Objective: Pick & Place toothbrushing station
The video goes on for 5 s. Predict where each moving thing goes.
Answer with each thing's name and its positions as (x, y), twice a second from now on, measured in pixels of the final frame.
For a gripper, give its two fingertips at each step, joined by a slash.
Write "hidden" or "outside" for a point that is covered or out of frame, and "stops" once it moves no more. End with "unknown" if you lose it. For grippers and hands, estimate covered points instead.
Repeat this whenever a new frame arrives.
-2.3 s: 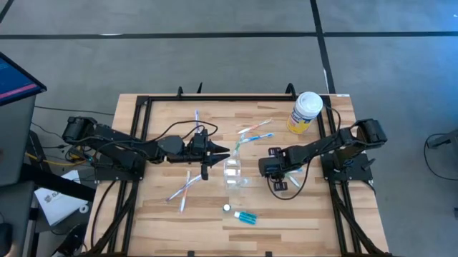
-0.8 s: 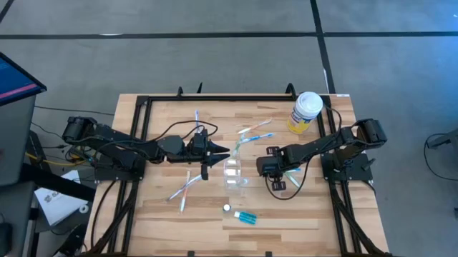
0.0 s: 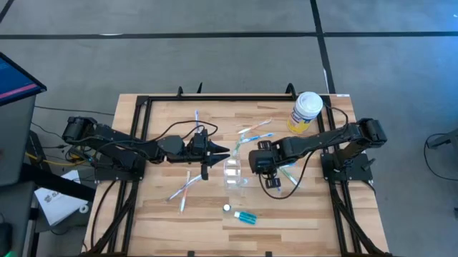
blue wrapped toothbrush: (276, 167) (266, 161) (255, 155) (243, 149) (240, 149) (240, 150) (238, 152) stops
robot's left gripper: (230, 150)/(230, 155) (230, 150)/(230, 154) (230, 150)/(230, 155) (230, 150)/(230, 155) (230, 150)/(230, 154) (230, 150)/(230, 154) (233, 154)/(233, 159) (235, 152)/(236, 157) (238, 152)/(238, 157) (244, 154)/(244, 159) (247, 154)/(248, 160)
robot's right gripper: (261, 169)/(261, 168) (253, 164)/(253, 163) (245, 157)/(245, 156) (238, 149)/(238, 149) (237, 151)/(237, 149) (236, 153)/(236, 152) (234, 154)/(234, 152) stops

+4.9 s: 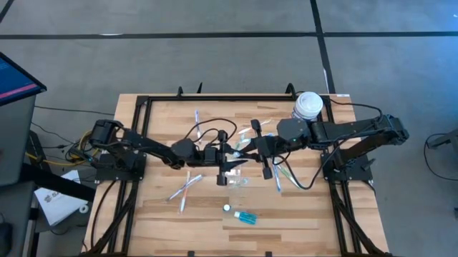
blue wrapped toothbrush: (239, 154) (240, 155) (240, 156) (240, 151) (238, 144) (238, 144) (235, 145) (233, 145) stops
robot's left gripper: (248, 155)/(248, 160) (248, 155)/(248, 159) (248, 156)/(248, 157) (247, 148)/(247, 149) (246, 139)/(246, 140) (245, 140)/(245, 140) (242, 142)/(242, 143) (238, 140)/(238, 141) (236, 136)/(237, 137) (235, 133)/(237, 137) (232, 128)/(234, 131)
robot's right gripper: (235, 156)/(235, 155) (236, 157)/(235, 154) (238, 157)/(237, 154) (251, 155)/(251, 152) (257, 158)/(256, 155) stops

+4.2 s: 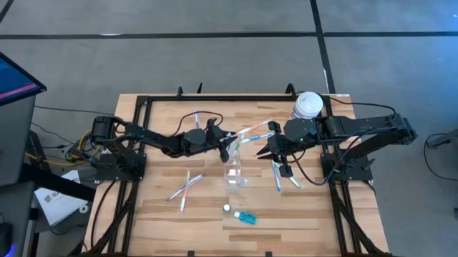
robot's left gripper: (236, 134)/(237, 137) (235, 132)/(237, 136) (230, 126)/(232, 130) (228, 124)/(230, 128) (215, 119)/(217, 122) (200, 122)/(204, 123) (197, 123)/(200, 124) (193, 130)/(196, 131) (192, 132)/(196, 133) (195, 135)/(198, 136) (197, 136)/(202, 137)

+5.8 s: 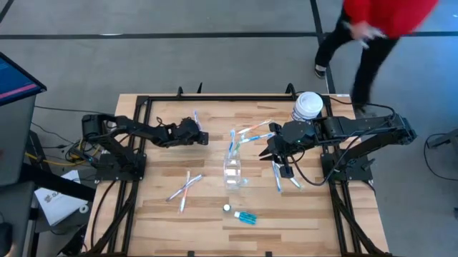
purple wrapped toothbrush: (198, 127) (198, 127) (206, 125) (206, 125) (210, 120) (214, 117) (216, 118) (219, 127) (219, 139) (219, 143) (221, 144)
robot's left gripper: (198, 136)/(204, 136) (200, 135)/(203, 136) (202, 135)/(202, 135) (201, 135)/(202, 135) (202, 134)/(203, 135) (207, 128)/(208, 128) (208, 129)/(208, 130) (210, 138)/(210, 138) (209, 149)/(209, 149) (209, 153)/(209, 154) (209, 153)/(209, 154)
robot's right gripper: (260, 159)/(260, 157) (261, 159)/(260, 157) (261, 160)/(260, 157) (261, 160)/(261, 157) (261, 160)/(261, 157) (261, 160)/(261, 157) (260, 159)/(259, 156) (252, 157)/(252, 154) (242, 155)/(242, 152) (236, 143)/(236, 140) (234, 145)/(234, 141)

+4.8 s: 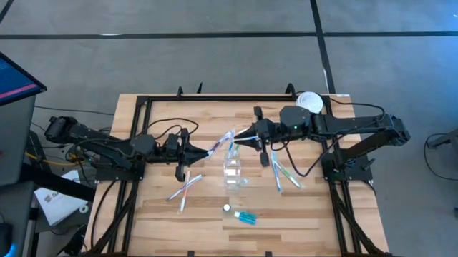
purple wrapped toothbrush: (220, 143) (223, 145) (225, 144) (227, 146) (227, 146) (228, 147) (228, 148) (227, 148) (227, 149) (232, 152) (235, 161)
robot's right gripper: (234, 143)/(234, 140) (233, 149)/(232, 141) (232, 148)/(230, 137) (224, 149)/(223, 139) (224, 147)/(223, 141) (224, 145)/(224, 144) (224, 147)/(224, 146) (224, 147)/(224, 147) (225, 148)/(225, 147) (228, 152)/(227, 151) (233, 166)/(233, 166)

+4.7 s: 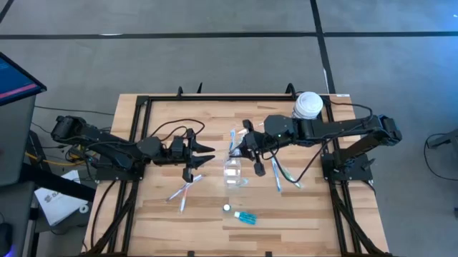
purple wrapped toothbrush: (234, 153) (236, 167) (238, 177) (238, 176) (238, 174) (236, 176) (233, 179) stops
robot's right gripper: (230, 156)/(230, 156) (235, 173)/(235, 172) (236, 176)/(236, 176) (236, 176)/(236, 176) (236, 174)/(235, 173) (234, 177)/(233, 175) (232, 180)/(231, 178) (231, 180)/(231, 179) (232, 183)/(230, 176) (234, 184)/(232, 174) (236, 181)/(234, 171)

